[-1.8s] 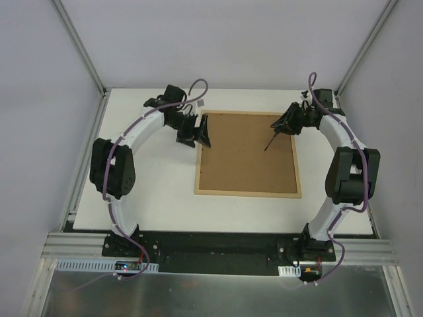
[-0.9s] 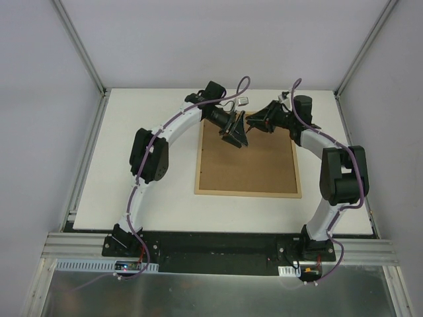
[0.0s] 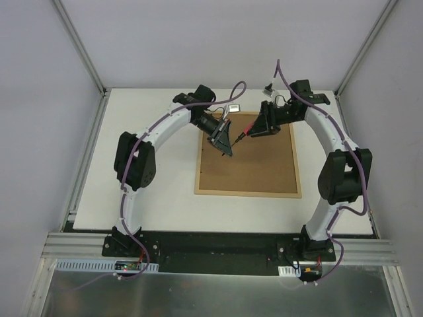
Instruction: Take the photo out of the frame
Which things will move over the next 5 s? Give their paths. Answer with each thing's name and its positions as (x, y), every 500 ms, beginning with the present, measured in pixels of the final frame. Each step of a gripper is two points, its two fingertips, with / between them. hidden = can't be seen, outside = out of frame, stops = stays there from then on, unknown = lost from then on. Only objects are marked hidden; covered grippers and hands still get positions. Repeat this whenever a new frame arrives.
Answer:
red-handled screwdriver: (241, 137) (239, 150) (237, 150) (239, 148) (238, 149) (236, 152) (232, 156) (226, 157) (220, 158) stops
robot's left gripper: (234, 154)/(234, 154) (232, 164)/(233, 164) (232, 165)/(232, 165) (232, 165)/(232, 165) (232, 165)/(232, 165) (229, 163)/(232, 165) (191, 151)/(200, 151) (186, 161)/(197, 162) (190, 165)/(200, 164) (194, 166)/(200, 165) (194, 166)/(199, 165)
robot's right gripper: (247, 134)/(251, 136) (239, 152)/(241, 152) (237, 150)/(239, 151) (241, 145)/(242, 147) (238, 147)/(239, 149) (236, 154)/(237, 154) (229, 152)/(231, 153) (220, 158)/(222, 161) (215, 156)/(217, 159) (216, 155)/(218, 158) (215, 159)/(217, 162)

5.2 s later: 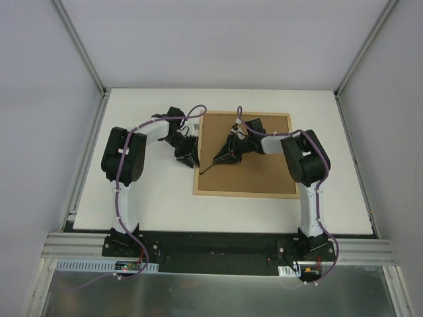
red-handled screwdriver: (216, 162) (219, 159) (216, 161) (215, 160) (214, 160) (211, 160) (217, 144) (219, 136) (216, 138) stops
robot's left gripper: (194, 166)/(200, 166) (196, 168)/(200, 167) (196, 167)/(200, 167) (197, 168)/(200, 167) (197, 169)/(199, 169) (194, 170)/(198, 170) (190, 162)/(195, 161) (194, 155)/(199, 154) stops
robot's right gripper: (214, 160)/(216, 162) (217, 157)/(219, 160) (214, 159)/(216, 161) (214, 158)/(216, 160) (210, 156)/(212, 158) (205, 161)/(209, 162) (221, 135)/(223, 137) (212, 138)/(215, 140) (215, 136)/(217, 138) (215, 139)/(217, 141) (213, 140)/(215, 142)

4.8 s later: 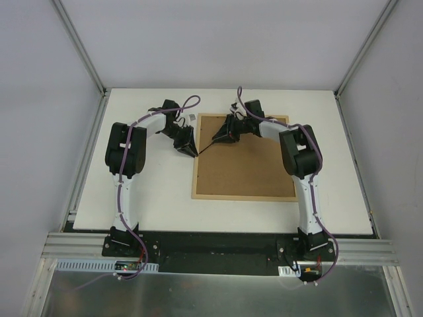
wooden picture frame: (245, 158) (244, 158) (244, 158) (245, 158) (246, 159) (251, 162) (255, 168) stops
red-handled screwdriver: (215, 141) (212, 142) (219, 133) (233, 119) (228, 122) (227, 120) (227, 125) (231, 127) stops
robot's left gripper: (196, 155)/(198, 155) (196, 156)/(198, 155) (192, 155)/(199, 154) (194, 142)/(200, 141) (195, 143)/(199, 143) (201, 146)/(203, 146) (207, 151)/(209, 151) stops
robot's right gripper: (213, 140)/(214, 141) (206, 140)/(209, 141) (222, 129)/(225, 131) (228, 117)/(230, 119) (226, 122)/(228, 125) (225, 119)/(227, 121) (225, 124)/(227, 126) (229, 127)/(231, 129) (232, 127)/(234, 129) (227, 129)/(229, 131) (231, 128)/(232, 130)

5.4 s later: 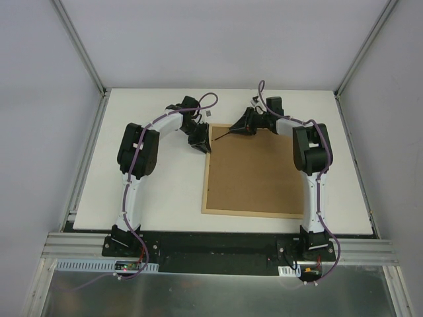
red-handled screwdriver: (232, 131) (227, 131) (221, 129) (233, 133) (246, 140) (253, 152) (254, 152) (253, 152) (257, 147) (262, 144) (264, 149)
robot's left gripper: (207, 153)/(209, 153) (206, 153)/(209, 153) (205, 155)/(208, 155) (202, 158)/(205, 158) (196, 140)/(205, 141) (200, 145)/(209, 146) (201, 144)/(207, 145) (203, 144)/(207, 144) (207, 137)/(209, 137) (198, 153)/(208, 154) (201, 168)/(210, 170)
robot's right gripper: (230, 130)/(231, 132) (227, 130)/(228, 132) (217, 127)/(219, 128) (213, 131)/(216, 132) (245, 136)/(248, 136) (249, 150)/(252, 150) (249, 150)/(253, 151) (249, 151)/(252, 151) (250, 148)/(253, 149) (258, 139)/(261, 140) (260, 148)/(263, 148)

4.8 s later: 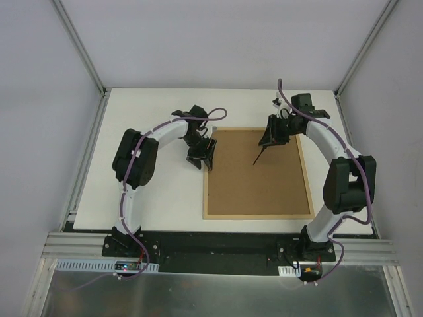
wooden picture frame: (256, 173) (256, 173) (256, 173) (256, 173) (257, 179) (258, 182) stops
red-handled screwdriver: (264, 147) (264, 151) (264, 151) (264, 151) (265, 149) (266, 150) (270, 155) stops
robot's left gripper: (201, 168)/(211, 169) (202, 167)/(210, 168) (204, 168)/(211, 169) (205, 168)/(209, 169) (207, 166)/(208, 166) (200, 160)/(208, 161) (199, 187)/(207, 191) (201, 194)/(207, 197) stops
robot's right gripper: (260, 144)/(263, 145) (259, 149)/(263, 149) (259, 148)/(262, 149) (259, 148)/(262, 148) (259, 148)/(263, 148) (261, 147)/(265, 148) (264, 152)/(267, 152) (262, 157)/(265, 156) stops

